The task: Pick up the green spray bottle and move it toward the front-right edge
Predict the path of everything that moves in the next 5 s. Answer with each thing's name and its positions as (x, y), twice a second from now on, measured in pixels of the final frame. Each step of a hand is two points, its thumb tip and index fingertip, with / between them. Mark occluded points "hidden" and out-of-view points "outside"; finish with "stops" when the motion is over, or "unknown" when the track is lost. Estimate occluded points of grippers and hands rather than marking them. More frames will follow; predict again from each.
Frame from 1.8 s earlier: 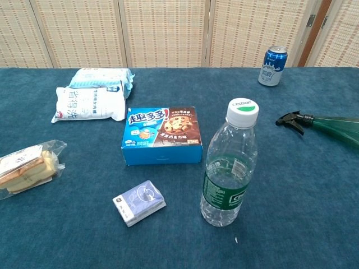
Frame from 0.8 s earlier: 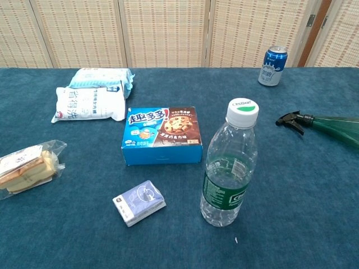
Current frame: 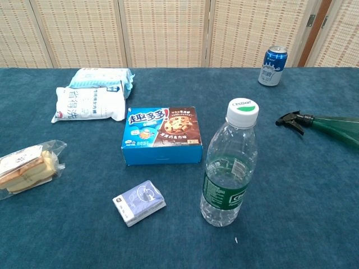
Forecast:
green spray bottle: (331, 127) (331, 127) (331, 127) (331, 127) (332, 127) (333, 129) (332, 127) (334, 112) (340, 81) (344, 59) (347, 50)
right robot hand: outside (358, 123)/(348, 89) (355, 130)/(340, 95) (349, 137)/(332, 102) (344, 143)/(325, 112) (340, 145)/(323, 118) (337, 142)/(323, 116) (339, 127)/(325, 101) outside outside outside

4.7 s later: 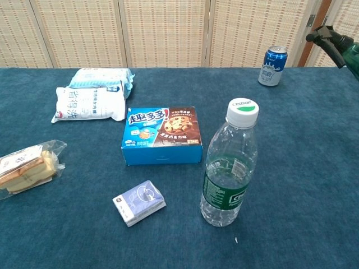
green spray bottle: (346, 53) (349, 49) (354, 38) hidden (358, 132) hidden hidden (357, 178) (356, 177) (355, 179) (355, 184)
left robot hand: outside outside outside (0, 171)/(1, 143) (0, 171)/(4, 143) (0, 163)/(10, 135) (0, 161)/(14, 133) (0, 163)/(15, 135) (0, 164)/(15, 136) stops

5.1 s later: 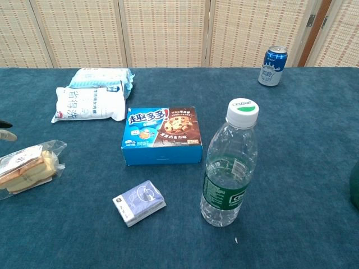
green spray bottle: (356, 185) (356, 195) (356, 198) (356, 202) (356, 204) (357, 205) (357, 206) (357, 205) (358, 206) hidden hidden
left robot hand: (0, 166)/(16, 138) (0, 167)/(18, 139) (0, 169)/(19, 141) (0, 170)/(19, 142) (0, 170)/(19, 142) (0, 170)/(18, 142) (0, 170)/(19, 142) (0, 169)/(22, 141) (0, 157)/(17, 128) (0, 137)/(6, 108) (0, 139)/(5, 109)

